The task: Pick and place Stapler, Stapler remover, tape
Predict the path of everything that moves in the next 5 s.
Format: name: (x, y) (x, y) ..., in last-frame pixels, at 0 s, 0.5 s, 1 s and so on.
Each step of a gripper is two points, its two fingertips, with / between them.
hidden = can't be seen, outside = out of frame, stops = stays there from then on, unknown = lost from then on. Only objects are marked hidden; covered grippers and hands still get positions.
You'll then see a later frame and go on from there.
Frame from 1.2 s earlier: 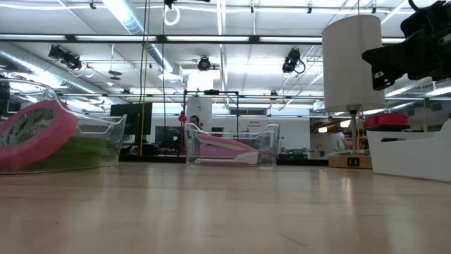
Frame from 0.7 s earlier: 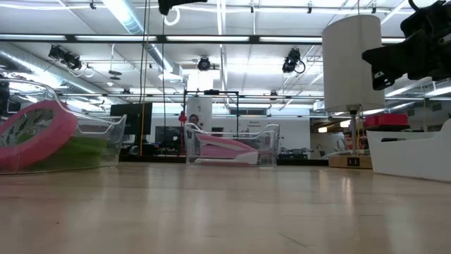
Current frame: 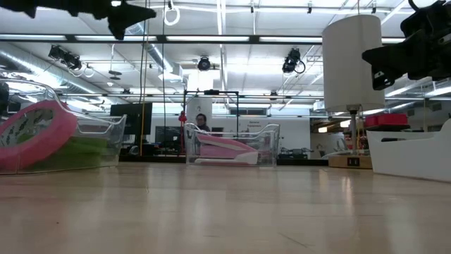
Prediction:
robot's left gripper: (155, 12)/outside (129, 32)/(120, 16) (119, 28)/(107, 10) (122, 59)/(111, 46) (121, 65)/(110, 55) (121, 62)/(108, 51) (123, 65)/(115, 55) (123, 67)/(115, 56) (118, 65)/(111, 58) (113, 62)/(112, 61) (113, 62)/(112, 61)

